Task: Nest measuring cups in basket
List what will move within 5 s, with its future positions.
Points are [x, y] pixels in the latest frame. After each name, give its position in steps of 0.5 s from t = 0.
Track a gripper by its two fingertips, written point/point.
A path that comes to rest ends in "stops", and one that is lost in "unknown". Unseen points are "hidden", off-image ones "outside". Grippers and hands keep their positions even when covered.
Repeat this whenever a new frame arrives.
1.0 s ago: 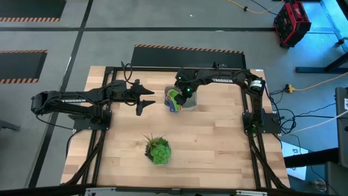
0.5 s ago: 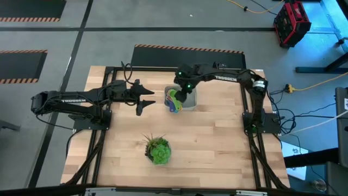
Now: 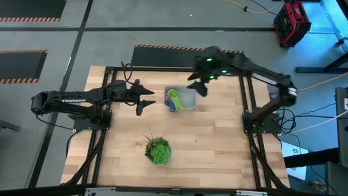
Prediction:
robot's left gripper: [154, 94]/[155, 101] [154, 94]/[155, 101] [152, 100]/[150, 108] [141, 98]/[141, 107] [139, 100]/[139, 108] stops
robot's right gripper: [186, 88]/[187, 81] [215, 83]/[216, 74] [226, 91]/[226, 82] [235, 94]/[235, 84] [236, 94]/[236, 85] [236, 95]/[236, 85] [236, 92]/[236, 88] [236, 96]/[236, 96] [234, 101]/[234, 101] [228, 101]/[228, 101] [222, 102]/[222, 102]

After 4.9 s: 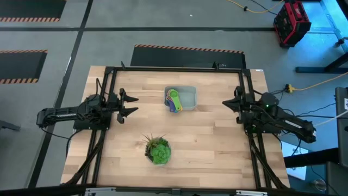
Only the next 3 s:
robot's right gripper: [223, 103]/[223, 102] [219, 102]/[219, 102] [218, 108]/[218, 108] stops

